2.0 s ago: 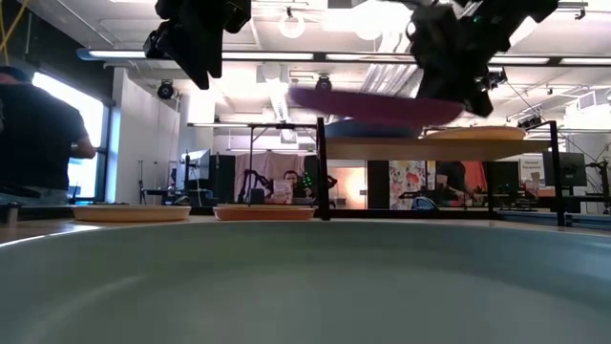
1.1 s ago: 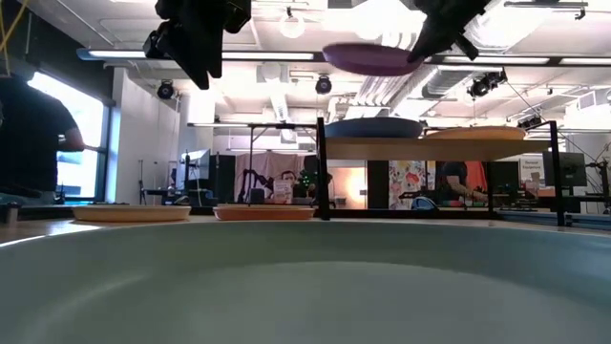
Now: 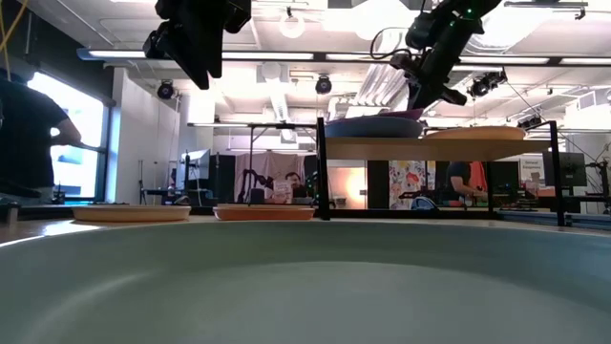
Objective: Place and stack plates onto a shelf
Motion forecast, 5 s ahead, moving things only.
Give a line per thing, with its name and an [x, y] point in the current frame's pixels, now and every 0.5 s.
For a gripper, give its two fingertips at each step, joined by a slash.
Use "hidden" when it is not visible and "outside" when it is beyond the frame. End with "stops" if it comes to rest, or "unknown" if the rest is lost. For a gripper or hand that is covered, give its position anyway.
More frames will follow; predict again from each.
dark green plate: hidden hidden hidden hidden hidden hidden hidden hidden [0, 216] [14, 175] [38, 108]
robot's left gripper: [206, 89]/[216, 79] [206, 89]/[216, 79] [206, 89]/[216, 79] [154, 73]/[161, 60] [87, 82]/[69, 68] outside outside outside outside outside outside
robot's right gripper: [408, 118]/[408, 118] [407, 118]/[408, 119] [404, 116]/[408, 119] [392, 83]/[395, 88] [396, 29]/[397, 36] [402, 4]/[402, 13] [402, 4]/[402, 13] [401, 6]/[401, 16] [397, 7]/[397, 16] [396, 7]/[397, 16] [399, 1]/[398, 11]

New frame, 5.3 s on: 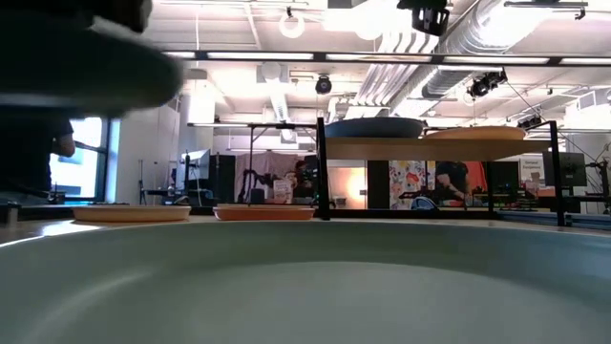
dark green plate: [52, 67] [183, 34] [271, 26] [287, 34] [296, 35] [298, 37] [303, 46] [309, 58] [315, 70] [322, 76] [341, 84]
robot's left gripper: [47, 102]/[47, 102] [171, 63]/[171, 63] [220, 45]/[220, 45] [237, 48]/[237, 48] [242, 54]/[242, 54] [248, 38]/[248, 38] [259, 65]/[259, 65] [262, 69]/[262, 69] [263, 69]/[263, 69] [269, 67]/[271, 66] [277, 66]/[287, 59]
robot's right gripper: outside/[401, 6] [399, 6]/[399, 15] [385, 10]/[387, 24] outside/[363, 10] outside/[355, 2] [353, 2]/[357, 12] [356, 14]/[360, 23] [359, 52]/[363, 59] [357, 61]/[359, 64] [360, 64]/[360, 64] [371, 72]/[371, 72]

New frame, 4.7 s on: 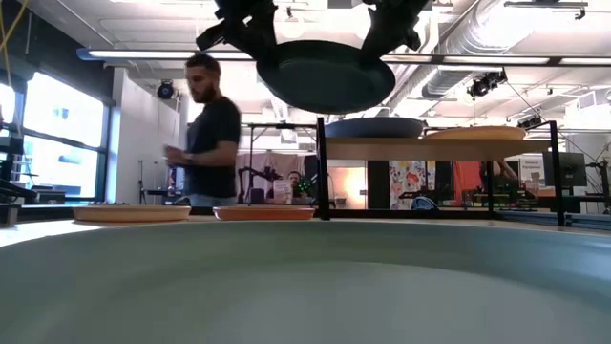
dark green plate: [326, 76] [349, 82] [364, 64] [366, 83] [368, 102] [371, 118] stops
robot's left gripper: [273, 68]/[279, 65] [276, 58]/[287, 50] [276, 55]/[286, 48] [276, 55]/[286, 48] [277, 55]/[286, 47] [274, 57]/[284, 49] [274, 57]/[284, 49] [268, 58]/[277, 49] [259, 43]/[267, 27] [204, 52]/[210, 39] [203, 49]/[208, 36]
robot's right gripper: [361, 65]/[361, 65] [378, 72]/[378, 72] [393, 57]/[393, 57] [402, 84]/[402, 84] [401, 110]/[401, 110] [401, 115]/[401, 115] [399, 114]/[405, 117] [404, 97]/[410, 102] [453, 33]/[455, 44] outside/[515, 6] [609, 83]/[584, 95]

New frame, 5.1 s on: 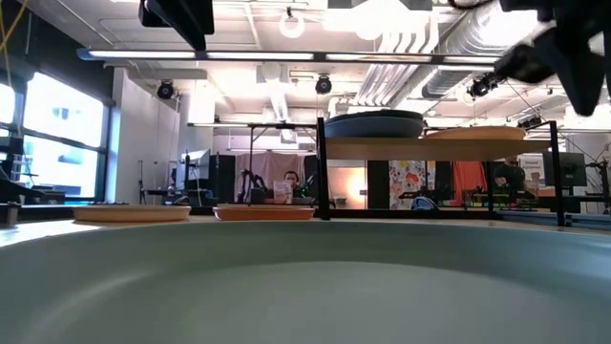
pale pink plate: hidden hidden hidden hidden hidden [609, 193] [561, 129] [455, 64] [367, 39] [359, 67] [370, 105]
robot's left gripper: [203, 49]/[209, 36] [204, 49]/[210, 36] [204, 48]/[210, 35] [204, 48]/[210, 35] [204, 49]/[210, 36] [207, 50]/[213, 38] [201, 58]/[207, 48] [181, 75]/[185, 74] [180, 82]/[182, 84] [182, 88]/[184, 92] [183, 91]/[185, 94]
robot's right gripper: outside/[590, 116] outside outside outside outside outside [521, 118]/[521, 118] [435, 66]/[435, 66] [383, 38]/[383, 38] [397, 72]/[397, 72] [403, 101]/[403, 101]

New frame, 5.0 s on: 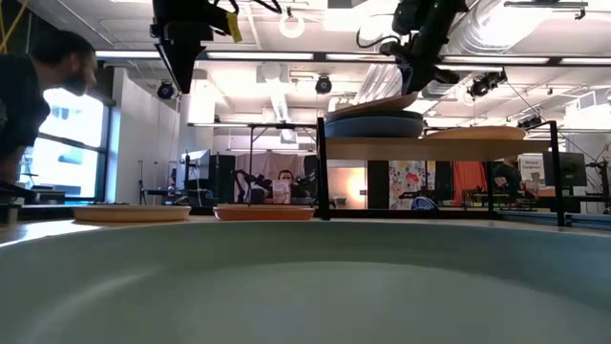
robot's left gripper: [184, 91]/[186, 94] [198, 92]/[202, 93] [202, 92]/[206, 93] [204, 91]/[209, 92] [203, 92]/[208, 93] [203, 93]/[208, 93] [203, 92]/[208, 93] [203, 92]/[208, 93] [203, 93]/[208, 93] [213, 92]/[217, 93] [228, 107]/[227, 108]
robot's right gripper: [403, 102]/[403, 102] [405, 108]/[405, 108] [406, 111]/[406, 111] [403, 115]/[403, 115] [402, 115]/[404, 116] [402, 114]/[409, 117] [412, 107]/[418, 109] [414, 108]/[420, 111] [412, 113]/[418, 115] [400, 75]/[405, 78] [396, 37]/[400, 42]

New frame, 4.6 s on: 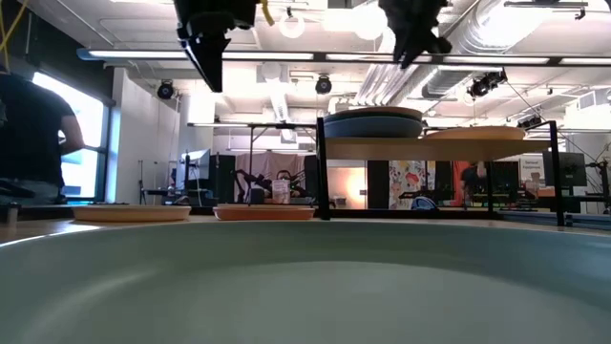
orange plate: [264, 212] [264, 212] [264, 212] [264, 212] [264, 212] [264, 212] [264, 212] [264, 212] [252, 181] [239, 135] [242, 75]
robot's left gripper: [217, 92]/[219, 93] [230, 114]/[229, 114] [214, 169]/[210, 169] [210, 175]/[213, 176] [231, 178]/[239, 176] [229, 205]/[237, 204] [230, 218]/[238, 218] [232, 218]/[233, 218] [233, 185]/[233, 185] [212, 128]/[212, 128] [213, 79]/[213, 79]
robot's right gripper: [397, 67]/[402, 71] [396, 37]/[400, 41] [397, 38]/[400, 42] [397, 38]/[400, 42] [397, 38]/[400, 42] [397, 38]/[400, 42] [397, 38]/[400, 42] [397, 38]/[400, 42] [397, 38]/[400, 42] [391, 31]/[395, 36] [377, 11]/[382, 16]

